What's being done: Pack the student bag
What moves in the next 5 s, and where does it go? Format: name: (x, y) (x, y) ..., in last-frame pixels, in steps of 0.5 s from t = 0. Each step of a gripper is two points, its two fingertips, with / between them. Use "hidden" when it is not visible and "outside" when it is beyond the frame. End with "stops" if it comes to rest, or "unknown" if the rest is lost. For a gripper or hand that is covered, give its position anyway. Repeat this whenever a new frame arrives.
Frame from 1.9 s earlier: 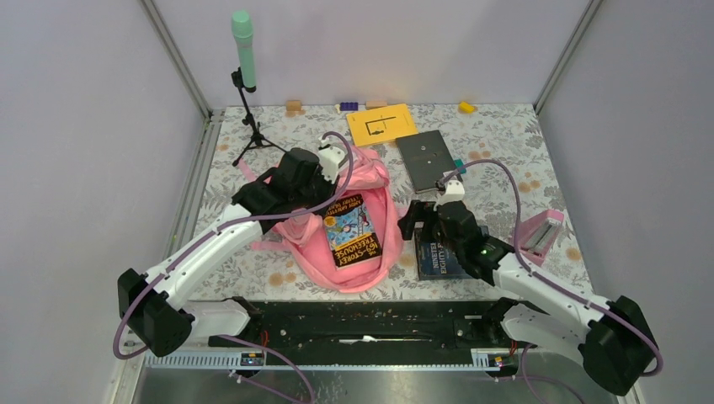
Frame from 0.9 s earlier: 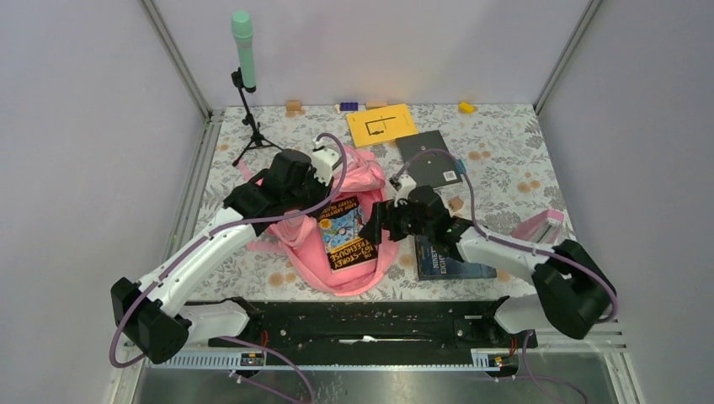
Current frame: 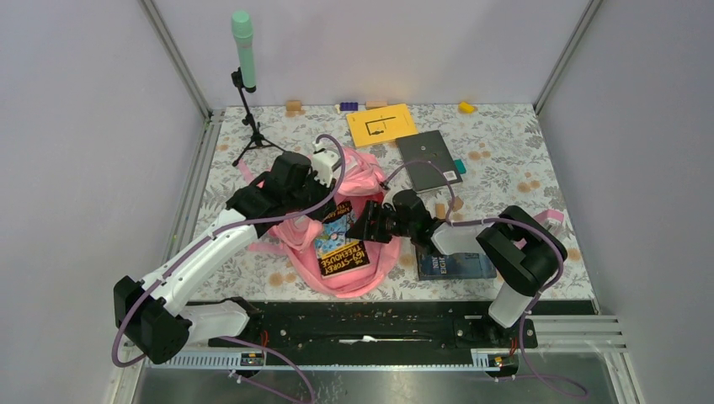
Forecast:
colourful Storey Treehouse book: (340, 239) (333, 242) (332, 237) (337, 218) (344, 213) (339, 206) (332, 204) (328, 206) (325, 207) (324, 208) hidden
robot's left gripper: (334, 206)/(337, 207) (335, 205)/(338, 207) (328, 200)/(330, 202) (331, 202)/(334, 205) (332, 195)/(335, 198) (330, 188)/(333, 190) (319, 187)/(322, 189) (317, 188)/(320, 190) (312, 191)/(315, 192) (311, 189)/(320, 194) (349, 200)/(370, 218)
robot's right gripper: (346, 235)/(358, 236) (349, 236)/(349, 236) (349, 227)/(349, 227) (356, 211)/(357, 211) (356, 199)/(373, 201) (384, 230)/(401, 227) (418, 255)/(440, 253) (404, 237)/(432, 233) (411, 232)/(436, 230) (425, 230)/(425, 230) (426, 228)/(426, 228)

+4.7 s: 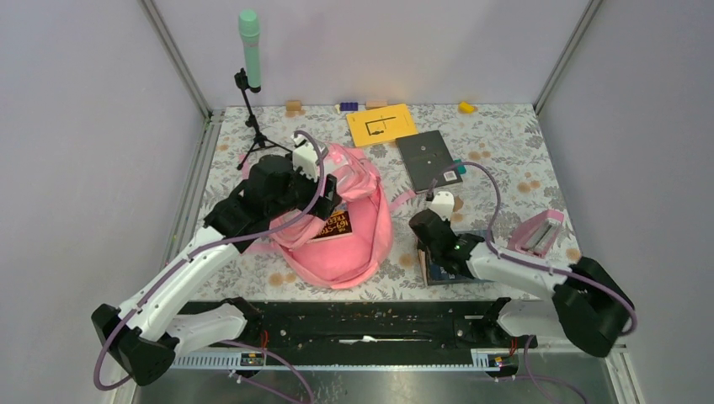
dark blue Nineteen Eighty-Four book: (459, 257) (459, 254) (460, 251) (460, 249) (459, 247) (436, 245) (409, 249) (397, 270) (396, 282) (397, 280) (406, 271)
robot's left gripper: (317, 184)/(342, 198) (378, 228)/(396, 243) (412, 256)/(431, 263) (422, 264)/(439, 269) (439, 259)/(441, 260) (415, 258)/(417, 260) (377, 255)/(379, 258) (362, 276)/(363, 280) (361, 286)/(361, 290) (361, 281)/(360, 285) (361, 252)/(364, 285)
robot's right gripper: (425, 233)/(425, 233) (428, 225)/(428, 225) (428, 221)/(428, 221) (429, 219)/(429, 219) (433, 219)/(433, 219) (422, 211)/(452, 204) (416, 234)/(437, 208) (401, 263)/(410, 231) (390, 274)/(390, 244) (395, 286)/(394, 272) (395, 265)/(396, 261)

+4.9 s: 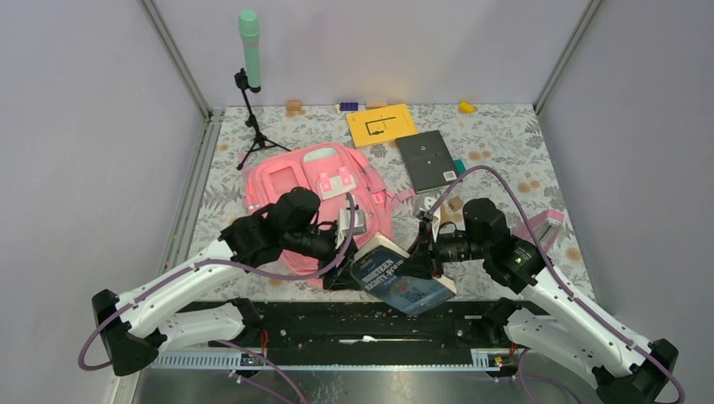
dark blue Nineteen Eighty-Four book: (403, 275) (430, 237) (447, 235) (453, 235) (454, 235) (431, 248) (403, 258) (371, 257) (344, 231) (337, 224) (332, 218)
robot's left gripper: (362, 259)/(364, 287) (354, 231)/(368, 262) (353, 240)/(369, 265) (354, 249)/(365, 267) (353, 250)/(356, 255) (350, 221)/(351, 222) (339, 192)/(340, 192) (338, 196)/(338, 196) (338, 195)/(339, 196) (334, 195)/(335, 195) (330, 192)/(331, 192)
robot's right gripper: (394, 271)/(395, 266) (427, 228)/(431, 226) (449, 222)/(454, 221) (453, 222)/(458, 221) (453, 223)/(458, 222) (434, 237)/(438, 237) (405, 244)/(408, 245) (373, 241)/(376, 243) (348, 212)/(351, 214) (341, 202)/(344, 205) (332, 195)/(335, 197)

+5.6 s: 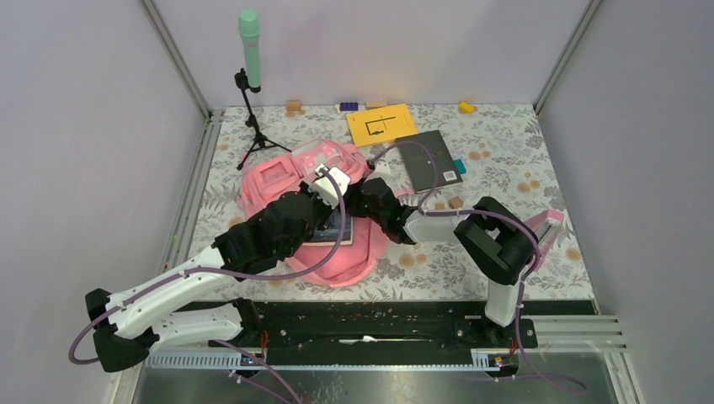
dark blue Nineteen Eighty-Four book: (327, 212) (323, 217) (318, 222) (314, 225) stops
robot's left gripper: (330, 191)/(330, 192) (331, 192)/(331, 192) (318, 187)/(318, 187) (298, 194)/(299, 194) stops
robot's right gripper: (336, 199)/(348, 200) (356, 196)/(371, 195) (402, 183)/(423, 182) (406, 181)/(426, 176) (413, 187)/(431, 179) (415, 193)/(434, 182) (424, 187)/(427, 185) (428, 190)/(428, 190) (423, 162)/(450, 157) (406, 168)/(432, 171) (403, 186)/(430, 190)

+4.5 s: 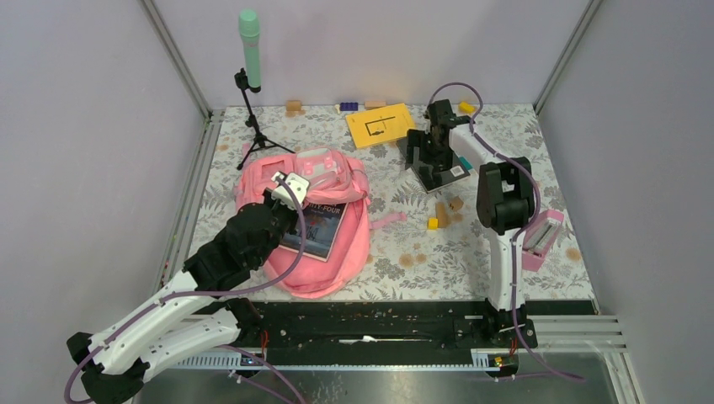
black notebook: (433, 160) (433, 160) (433, 160) (433, 160) (424, 162) (410, 168) (399, 173) (399, 173) (399, 173) (401, 176) (402, 181)
robot's left gripper: (298, 193)/(299, 194) (298, 194)/(299, 194) (298, 194)/(298, 194) (300, 194)/(301, 194) (299, 194)/(300, 194) (291, 202)/(295, 204) (332, 167)/(365, 185) (372, 166)/(398, 170) (377, 156)/(402, 158) (380, 164)/(403, 163) (382, 177)/(401, 177)
robot's right gripper: (406, 169)/(431, 172) (404, 189)/(431, 193) (416, 162)/(444, 165) (434, 133)/(459, 141) (427, 147)/(449, 159) (399, 177)/(423, 186) (418, 173)/(440, 187) (414, 165)/(432, 182) (412, 164)/(430, 182) (410, 166)/(426, 184) (410, 172)/(425, 189)

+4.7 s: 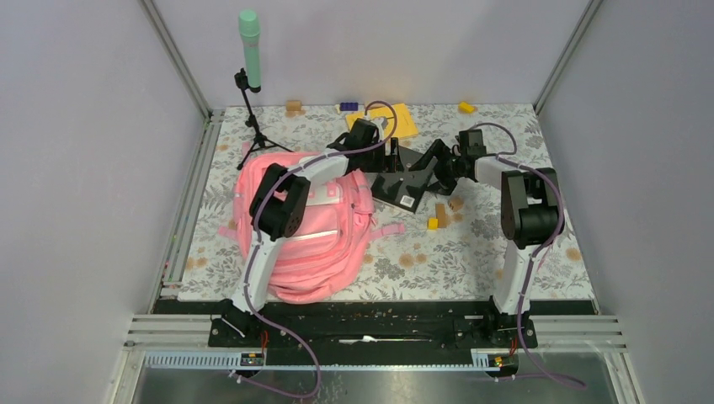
pink backpack: (302, 227) (297, 233) (293, 237) stops
black notebook: (403, 179) (401, 184) (400, 179) (405, 179) (408, 180) (408, 178) (411, 183) (415, 192) (417, 199) (414, 205) (413, 233)
robot's left gripper: (383, 171)/(404, 170) (382, 179)/(400, 179) (380, 183)/(397, 183) (380, 185)/(396, 185) (386, 193)/(400, 193) (382, 190)/(403, 197) (360, 209)/(386, 230) (320, 269)/(348, 293) (297, 270)/(328, 289) (300, 272)/(317, 282) (321, 239)/(323, 240)
robot's right gripper: (409, 170)/(425, 188) (410, 173)/(424, 189) (413, 162)/(423, 176) (414, 166)/(419, 171) (408, 172)/(411, 174) (409, 169)/(413, 170) (417, 184)/(421, 185) (421, 186)/(425, 187) (423, 191)/(427, 193) (421, 195)/(425, 196) (416, 228)/(419, 229)

